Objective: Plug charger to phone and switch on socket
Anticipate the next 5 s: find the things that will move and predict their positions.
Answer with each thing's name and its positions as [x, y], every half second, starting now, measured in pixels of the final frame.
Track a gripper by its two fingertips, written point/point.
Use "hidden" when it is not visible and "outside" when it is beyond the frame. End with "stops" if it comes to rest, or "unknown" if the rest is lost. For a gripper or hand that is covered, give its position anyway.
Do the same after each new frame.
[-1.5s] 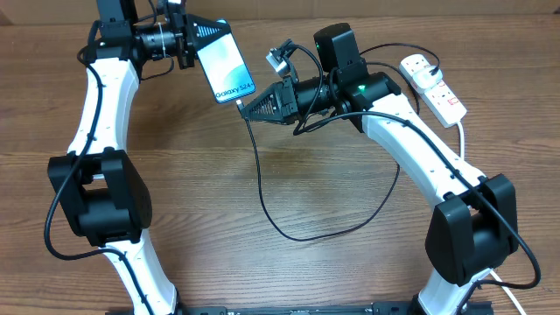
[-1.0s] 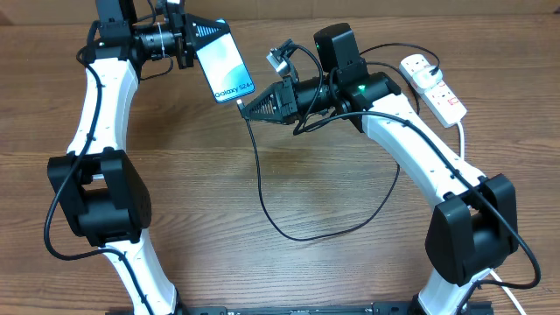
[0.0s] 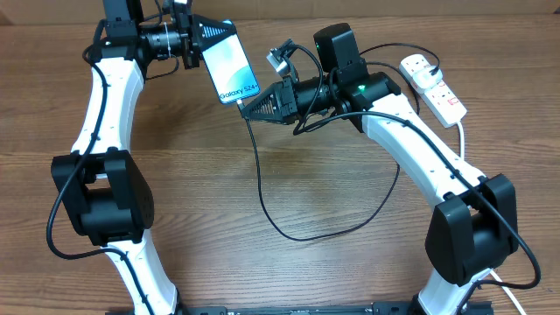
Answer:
Galaxy smartphone with blue screen: [228, 63] [227, 63] [226, 63] [226, 63] [226, 63] [226, 63] [227, 64] [233, 74] [243, 106] [255, 136] [256, 151]
black charger cable plug: [242, 109] [242, 109] [242, 109] [242, 108] [242, 107] [241, 106] [241, 108] [244, 120] [250, 147] [254, 172] [254, 185]
robot's left gripper: [234, 33]/[234, 32] [231, 32]/[231, 31] [231, 32]/[231, 31] [231, 32]/[231, 32] [231, 32]/[231, 32] [233, 31]/[233, 31] [233, 31]/[233, 31] [243, 40]/[243, 39] [264, 96]/[264, 96] [274, 123]/[274, 123] [264, 127]/[268, 126]
robot's right gripper: [246, 114]/[246, 114] [246, 113]/[246, 113] [246, 113]/[246, 113] [246, 112]/[246, 112] [246, 111]/[246, 111] [244, 108]/[244, 108] [243, 105]/[244, 106] [263, 107]/[274, 111] [326, 95]/[345, 102] [333, 100]/[355, 106] [333, 100]/[357, 106]

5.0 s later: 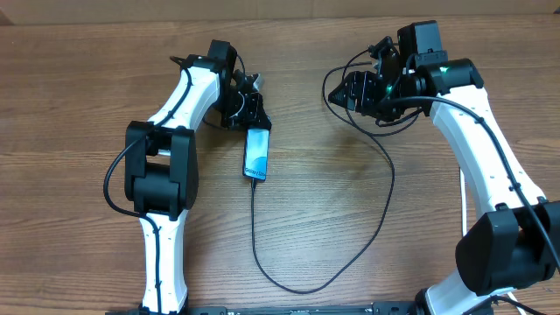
robot's left gripper: [264, 127]/[268, 126] [255, 129]/[266, 127] [243, 130]/[259, 128] [215, 75]/[237, 73] [184, 31]/[233, 29] stops
robot's right gripper: [333, 100]/[357, 106] [333, 102]/[357, 109] [334, 105]/[359, 111] [387, 83]/[422, 98] [458, 61]/[501, 80] [471, 47]/[511, 67] [453, 69]/[488, 87] [455, 74]/[489, 93] [449, 75]/[481, 94] [445, 82]/[477, 101] [443, 83]/[474, 103]

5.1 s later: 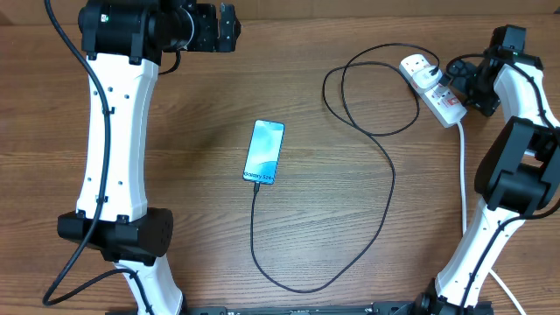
robot's right gripper: [442, 84]/[473, 104] [441, 85]/[472, 106] [439, 88]/[470, 109] [437, 95]/[468, 116] [502, 53]/[547, 81] [511, 109]/outside [516, 155]/outside [458, 125]/[527, 117] [401, 173]/[451, 164] [392, 180]/[437, 172] [392, 180]/[437, 172]

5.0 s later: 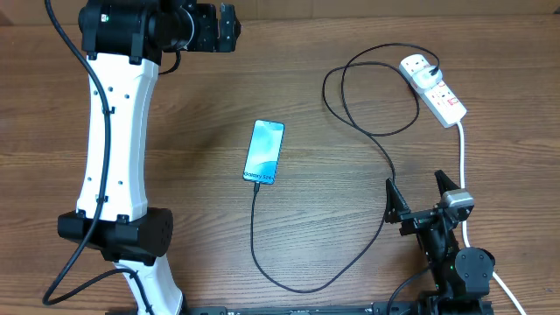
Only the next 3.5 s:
robot's left gripper: [184, 32]/[233, 30] [177, 34]/[227, 34] [146, 37]/[204, 58] [145, 142]/[198, 154] [153, 174]/[203, 182] [157, 180]/[205, 188] stops

